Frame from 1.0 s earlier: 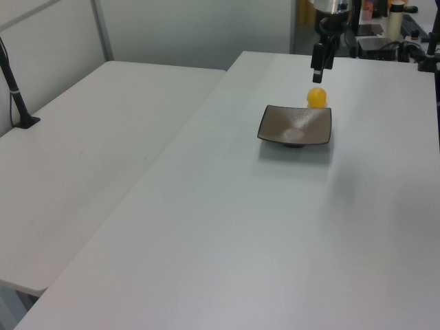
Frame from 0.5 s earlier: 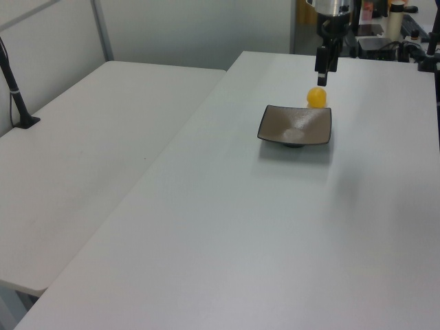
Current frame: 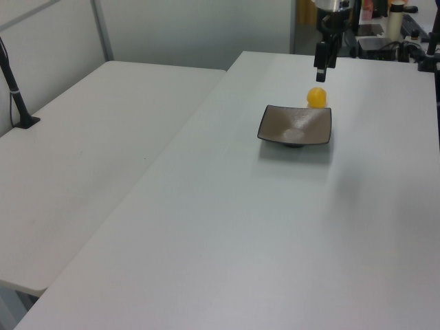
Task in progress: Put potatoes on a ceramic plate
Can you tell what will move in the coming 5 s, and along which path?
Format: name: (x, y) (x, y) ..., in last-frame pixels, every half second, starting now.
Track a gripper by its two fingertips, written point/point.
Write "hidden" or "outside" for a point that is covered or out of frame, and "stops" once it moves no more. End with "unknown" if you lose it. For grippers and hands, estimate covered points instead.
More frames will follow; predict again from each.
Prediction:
yellow potato: (316, 98) (316, 98) (316, 98) (316, 98) (316, 98) (316, 98) (316, 98) (317, 95) (316, 90) (306, 75) (292, 76)
gripper: (331, 69)/(321, 82) (333, 65)/(321, 77) (333, 57)/(317, 67) (337, 58)/(315, 64) (339, 66)/(314, 65) (336, 79)/(311, 78) (333, 92)/(309, 90) (329, 99)/(310, 98) (325, 92)/(308, 91) (317, 77)/(300, 75) (300, 80)/(282, 77)

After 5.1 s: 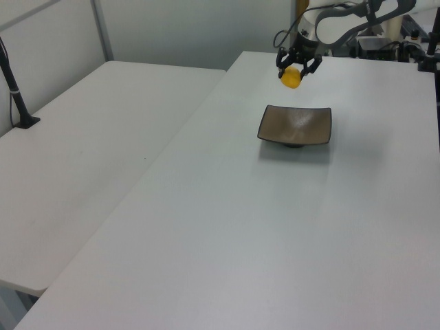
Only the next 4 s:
yellow potato: (291, 77) (279, 89) (284, 114) (305, 131) stops
gripper: (298, 81)/(281, 78) (287, 93)/(269, 90) (286, 98)/(264, 95) (290, 98)/(265, 96) (300, 93)/(276, 98) (317, 84)/(300, 96) (329, 78)/(318, 93) (334, 73)/(324, 87) (335, 70)/(327, 82)

